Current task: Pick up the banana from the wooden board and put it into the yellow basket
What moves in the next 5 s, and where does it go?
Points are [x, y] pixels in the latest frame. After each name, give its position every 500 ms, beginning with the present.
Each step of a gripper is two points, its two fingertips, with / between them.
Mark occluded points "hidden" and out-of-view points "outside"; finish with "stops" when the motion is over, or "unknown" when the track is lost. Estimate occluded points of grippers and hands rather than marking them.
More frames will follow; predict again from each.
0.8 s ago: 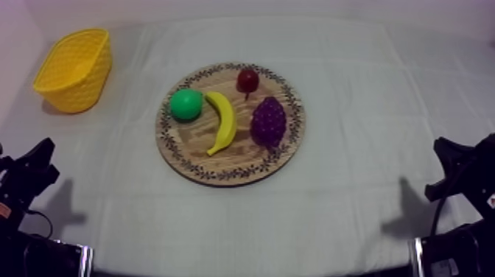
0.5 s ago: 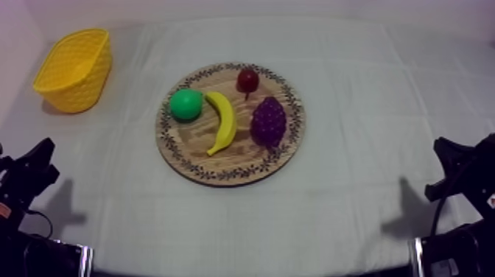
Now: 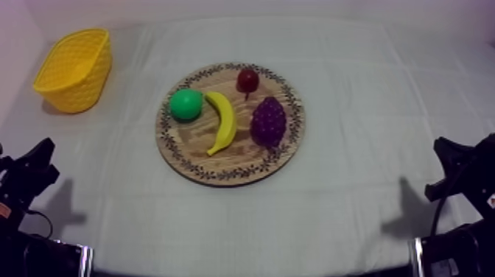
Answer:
robot's left gripper: [52, 142]/[52, 142] [52, 142]/[52, 142] [47, 142]/[47, 142] outside [28, 15]/[28, 15] [120, 48]/[120, 48] [182, 66]/[183, 66] [182, 96]/[224, 91] [201, 110]/[253, 106] [206, 123]/[253, 119] [223, 124]/[243, 122]

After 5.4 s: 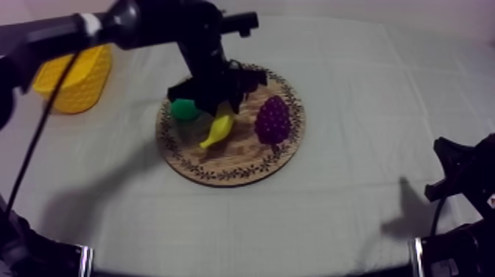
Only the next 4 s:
yellow toy banana: [223, 116] [128, 41] [43, 30] [33, 61] [59, 71] hidden hidden hidden hidden
robot's left gripper: [216, 112]/[236, 109] [122, 34]/[142, 26] [39, 28]/[55, 20] [32, 58]/[46, 52] [38, 68]/[64, 60] [5, 77]/[31, 67] outside [1, 121]/[1, 121] [39, 147]/[39, 147]

